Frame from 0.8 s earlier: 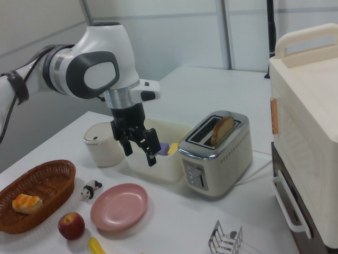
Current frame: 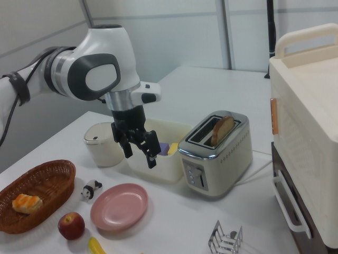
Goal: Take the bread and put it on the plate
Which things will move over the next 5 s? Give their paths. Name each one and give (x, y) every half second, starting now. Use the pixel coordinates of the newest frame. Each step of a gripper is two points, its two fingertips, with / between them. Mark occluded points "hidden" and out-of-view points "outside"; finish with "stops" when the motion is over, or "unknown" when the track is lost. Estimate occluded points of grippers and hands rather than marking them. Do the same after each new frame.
slice of bread: (222, 138) (222, 138) (222, 138) (222, 138) (222, 138) (220, 127) (218, 114) (201, 104) (165, 115) (143, 152) (120, 189)
gripper: (152, 166)/(131, 157) (157, 165)/(136, 156) (167, 155)/(145, 146) (191, 134)/(169, 125) (218, 141)/(198, 132) (222, 135)/(208, 129) (218, 120)/(215, 119) (197, 89)/(195, 88) (153, 106)/(150, 105) (124, 148)/(121, 147) (120, 177)/(118, 176)

